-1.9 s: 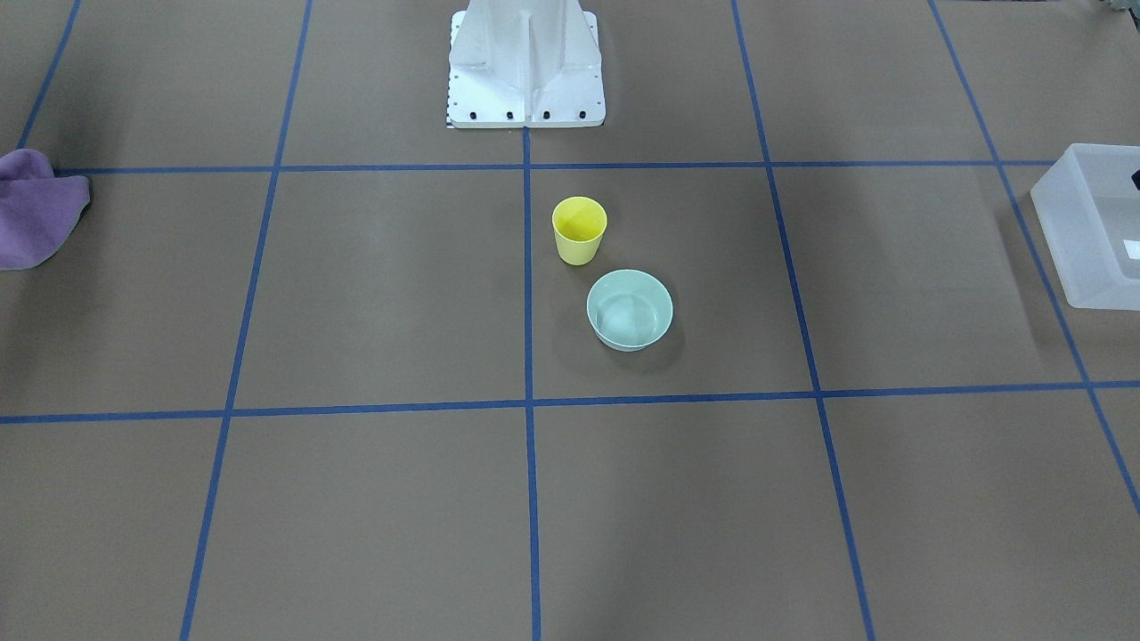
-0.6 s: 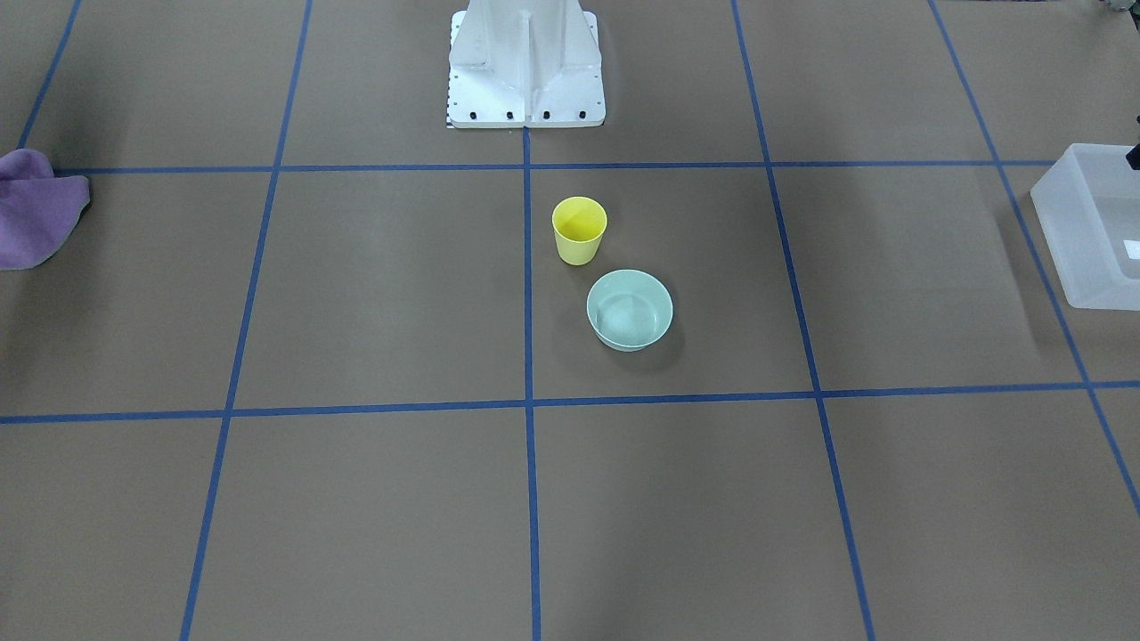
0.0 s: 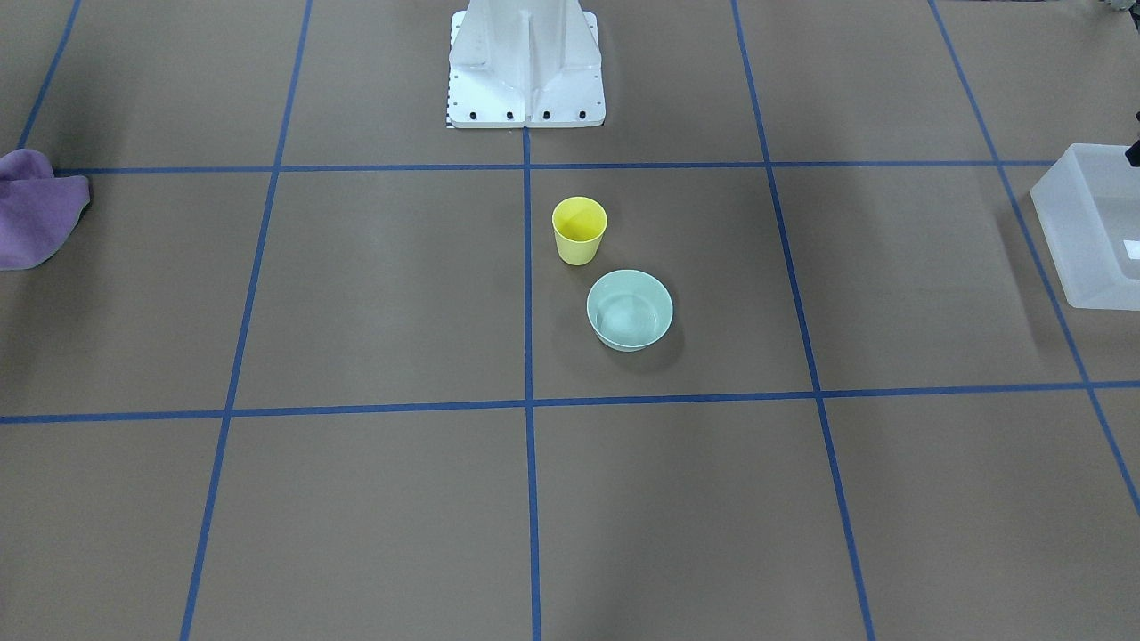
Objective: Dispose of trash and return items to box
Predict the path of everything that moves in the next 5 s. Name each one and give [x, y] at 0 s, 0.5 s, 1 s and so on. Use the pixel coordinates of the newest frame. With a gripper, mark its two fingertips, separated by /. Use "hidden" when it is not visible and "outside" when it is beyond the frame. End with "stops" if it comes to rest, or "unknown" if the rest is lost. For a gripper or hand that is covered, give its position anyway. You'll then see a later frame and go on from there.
yellow cup: [579, 230] [579, 230] [579, 230] [579, 230] [579, 230] [579, 230] [587, 228] [627, 221] [668, 214] [896, 201] [1068, 205]
robot's left gripper: outside/[1134, 163] outside/[1087, 185] [872, 217]/[810, 226] [710, 205]/[650, 219] [658, 213]/[601, 224] [644, 213]/[588, 223] [622, 212]/[586, 219] [597, 208]/[596, 208] [690, 198]/[689, 198] [962, 198]/[960, 198] outside
robot's right gripper: outside outside outside outside outside outside outside outside outside outside [22, 208]/outside

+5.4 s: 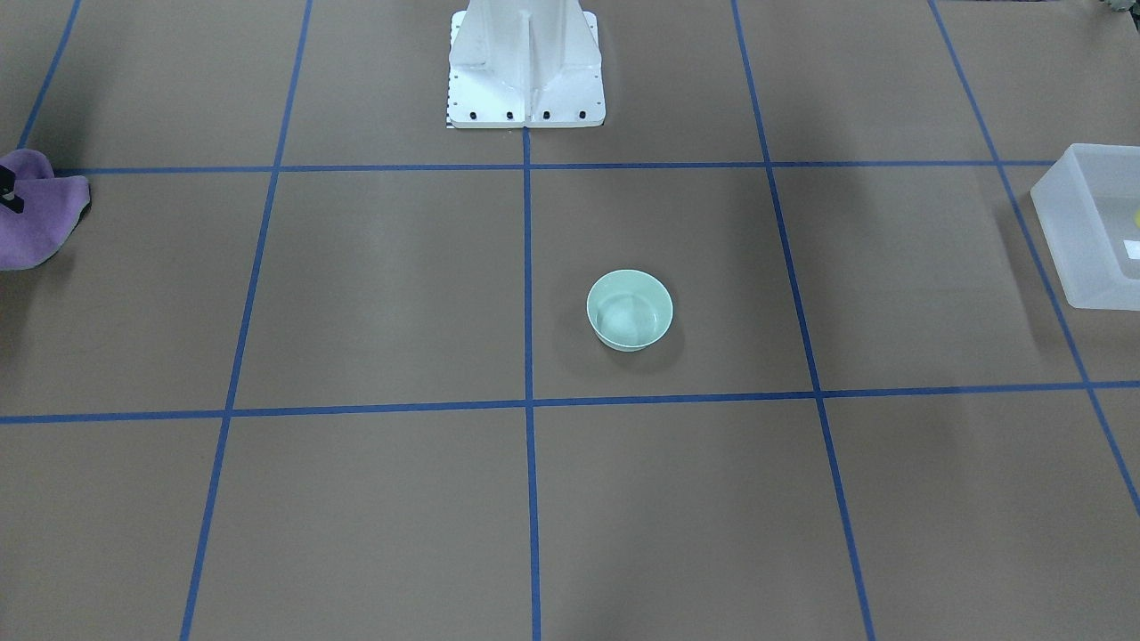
yellow cup: [1138, 217] hidden hidden hidden hidden [1126, 255] [1121, 266] stops
robot's left gripper: outside outside outside outside outside outside outside outside/[1118, 258] [958, 250]/[892, 261] [763, 255]/[702, 273] [715, 287]/[660, 305]
robot's right gripper: [32, 205]/outside [25, 210]/[11, 213] [14, 186]/[12, 187] outside outside outside outside outside outside outside outside

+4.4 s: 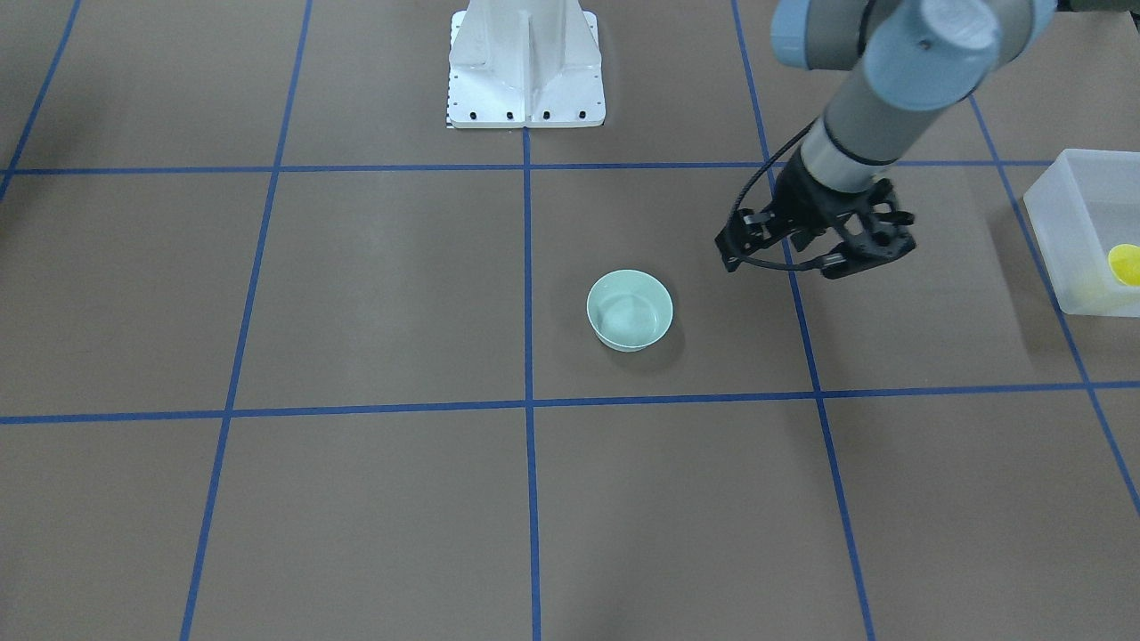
light green bowl: [629, 310] [629, 310] [629, 310] [635, 307] [646, 303] [840, 281] [1008, 264] hidden hidden hidden [1138, 233]
robot's left gripper: [779, 250]/[716, 268] [722, 285]/[666, 303] [696, 292]/[648, 308] [668, 298]/[661, 300] [683, 291]/[682, 291] [889, 278]/[887, 279] outside outside outside outside outside

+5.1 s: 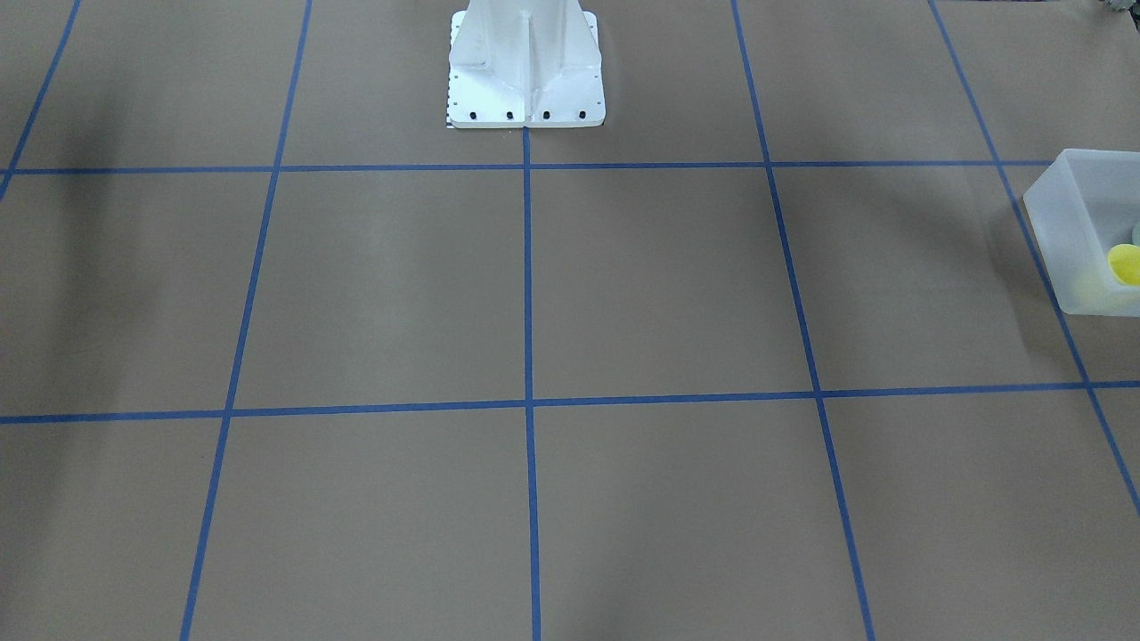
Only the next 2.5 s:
robot's left gripper: outside outside outside outside/[1124, 185] outside/[1111, 188] outside/[1112, 200]

